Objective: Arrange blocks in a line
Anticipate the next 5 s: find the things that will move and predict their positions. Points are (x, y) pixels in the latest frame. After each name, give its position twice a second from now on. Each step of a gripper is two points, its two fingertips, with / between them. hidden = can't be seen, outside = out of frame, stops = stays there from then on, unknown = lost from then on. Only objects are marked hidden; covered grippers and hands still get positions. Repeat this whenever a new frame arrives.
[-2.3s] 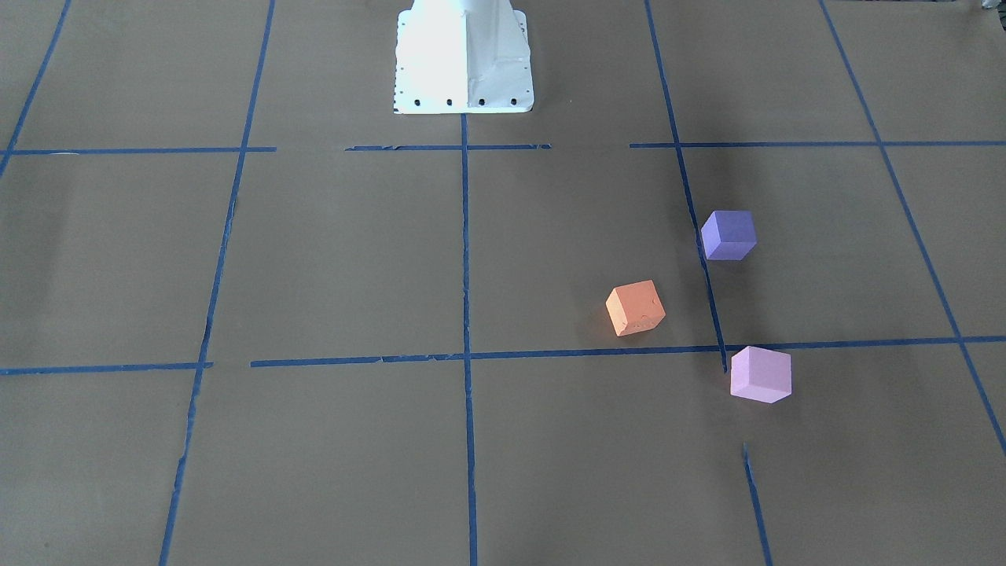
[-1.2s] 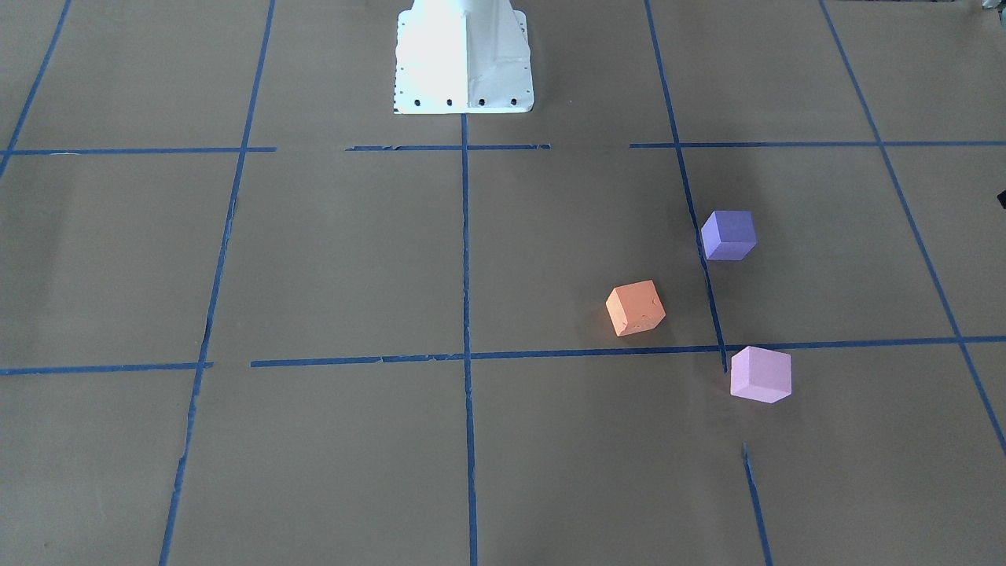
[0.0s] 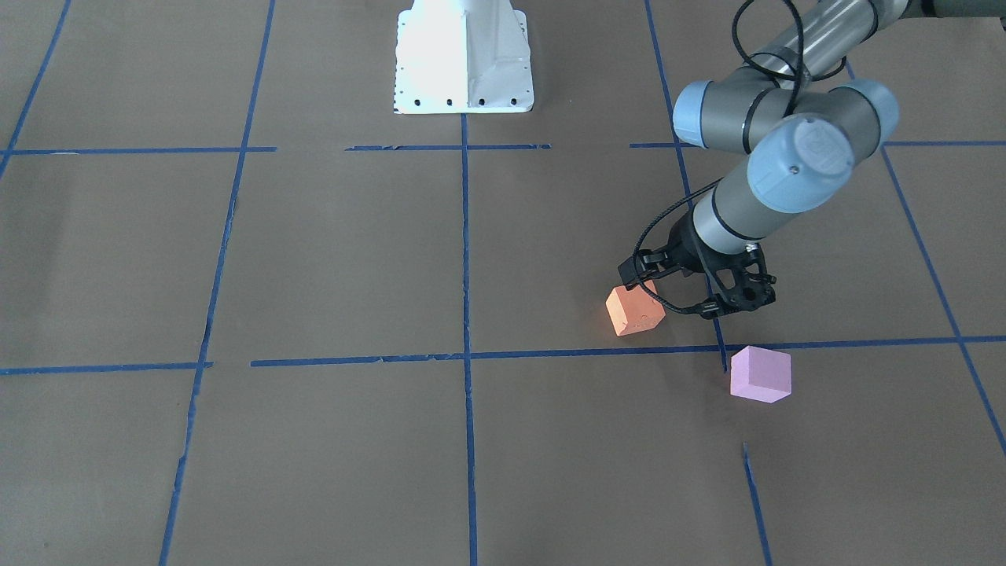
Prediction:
orange cube: (635, 308) (635, 308) (635, 308) (635, 308) (638, 306) (650, 298) (661, 289) (729, 275) (809, 259) (813, 269) (785, 291)
robot's left gripper: (681, 272)/(628, 283) (658, 281)/(607, 296) (654, 291)/(604, 306) (659, 299)/(609, 314) (660, 306)/(611, 320) (646, 308)/(611, 317) (670, 293)/(637, 299) (755, 243)/(714, 247) (847, 244)/(806, 245) (841, 278)/(805, 280) (798, 303)/(765, 306)

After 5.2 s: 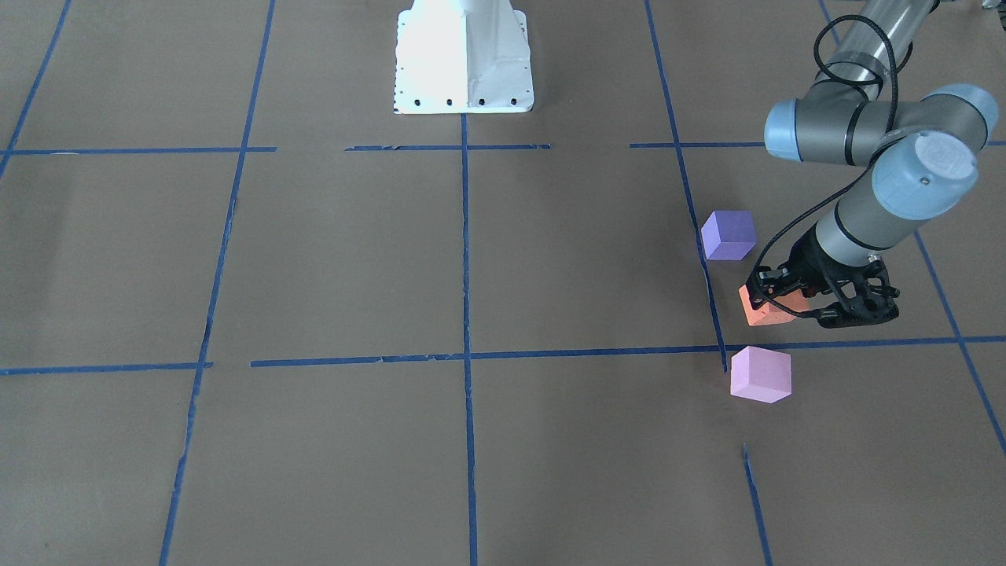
orange cube: (772, 300) (762, 301) (753, 302) stops
robot's left gripper: (786, 302)/(752, 305) (770, 303)/(738, 306) (761, 305)/(730, 307) (760, 306)/(729, 308) (771, 303)/(720, 306) (797, 282)/(743, 283) (973, 245)/(901, 246) outside outside outside outside

